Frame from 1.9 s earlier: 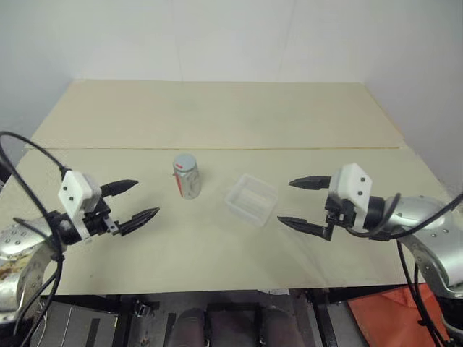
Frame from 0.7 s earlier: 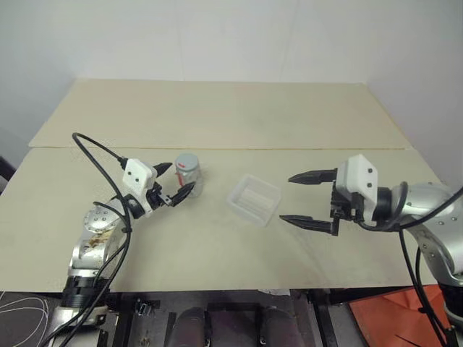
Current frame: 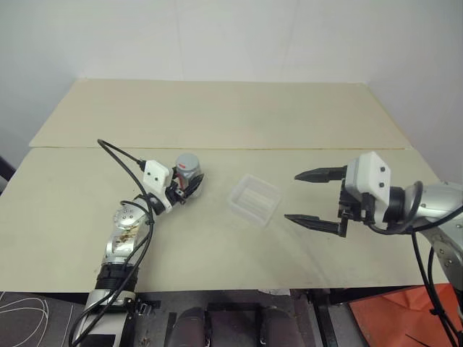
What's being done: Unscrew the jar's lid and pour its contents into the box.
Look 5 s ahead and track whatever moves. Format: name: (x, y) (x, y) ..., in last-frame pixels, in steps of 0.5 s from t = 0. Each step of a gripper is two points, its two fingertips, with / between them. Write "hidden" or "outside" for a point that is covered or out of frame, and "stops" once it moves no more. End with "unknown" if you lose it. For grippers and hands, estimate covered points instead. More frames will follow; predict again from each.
silver jar with red stripe: (190, 178) (205, 174) (220, 171) (226, 174) (227, 182) (223, 181) (219, 179) (225, 179) (226, 179) (221, 179) (221, 177)
gray lid with red mark: (187, 162) (203, 157) (218, 151) (225, 154) (226, 165) (222, 163) (218, 159) (224, 160) (225, 160) (220, 159) (220, 157)
left gripper: (184, 163)/(204, 173) (204, 159)/(218, 175) (225, 155)/(231, 176) (231, 158)/(237, 180) (233, 168)/(238, 192) (230, 166)/(236, 190) (226, 163)/(234, 186) (232, 163)/(238, 186) (232, 163)/(238, 186) (227, 163)/(234, 185) (227, 162)/(233, 185)
right gripper: (294, 178)/(284, 215) (263, 157)/(250, 194) (231, 136)/(216, 173) (224, 139)/(208, 170) (216, 152)/(210, 183) (227, 146)/(225, 180) (244, 136)/(242, 178) (220, 135)/(209, 171) (216, 136)/(202, 169) (223, 132)/(210, 167) (223, 138)/(209, 173)

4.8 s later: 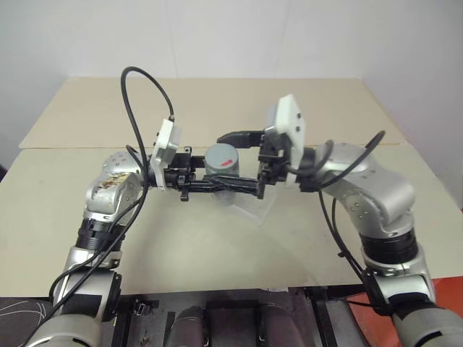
silver jar with red stripe: (222, 177) (218, 176) (214, 175) (215, 174) (218, 172) (217, 171) (213, 171) (211, 173) (215, 175) stops
gray lid with red mark: (221, 158) (217, 157) (213, 156) (213, 154) (217, 152) (215, 151) (211, 151) (209, 154) (214, 156) (216, 157) (223, 133)
left gripper: (229, 162)/(234, 185) (225, 161)/(231, 184) (221, 161)/(228, 183) (221, 159)/(228, 181) (225, 158)/(231, 179) (224, 157)/(230, 178) (219, 156)/(226, 178) (218, 158)/(224, 180) (222, 160)/(228, 182) stops
right gripper: (216, 140)/(203, 177) (232, 134)/(219, 168) (249, 129)/(234, 159) (244, 127)/(230, 160) (216, 131)/(204, 169) (214, 132)/(202, 167) (228, 129)/(217, 162) (241, 131)/(230, 165) (227, 136)/(215, 170) (212, 140)/(201, 169) (215, 121)/(206, 144)

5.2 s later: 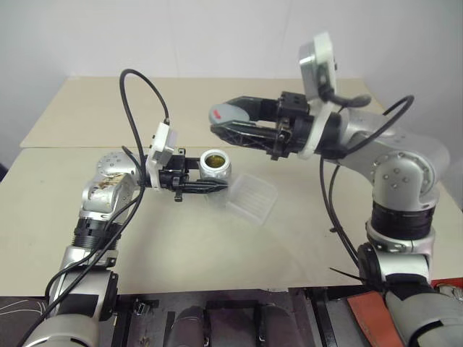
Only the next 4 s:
silver jar with red stripe: (216, 176) (208, 169) (219, 159) (253, 132) (257, 158) (221, 155) (195, 160) (197, 173) (197, 179)
gray lid with red mark: (229, 118) (300, 189) (309, 218) (315, 222) (317, 223) (314, 220) stops
left gripper: (222, 163)/(229, 185) (213, 155)/(221, 176) (225, 146)/(233, 164) (261, 129)/(269, 136) (263, 152)/(271, 165) (220, 144)/(234, 157) (189, 148)/(208, 162) (185, 167)/(206, 184) (176, 179)/(196, 200)
right gripper: (218, 107)/(210, 128) (298, 181)/(285, 191) (300, 203)/(283, 217) (281, 179)/(268, 204) (281, 176)/(268, 201) (288, 170)/(274, 197) (295, 167)/(282, 196) (303, 170)/(289, 200) (307, 174)/(293, 203)

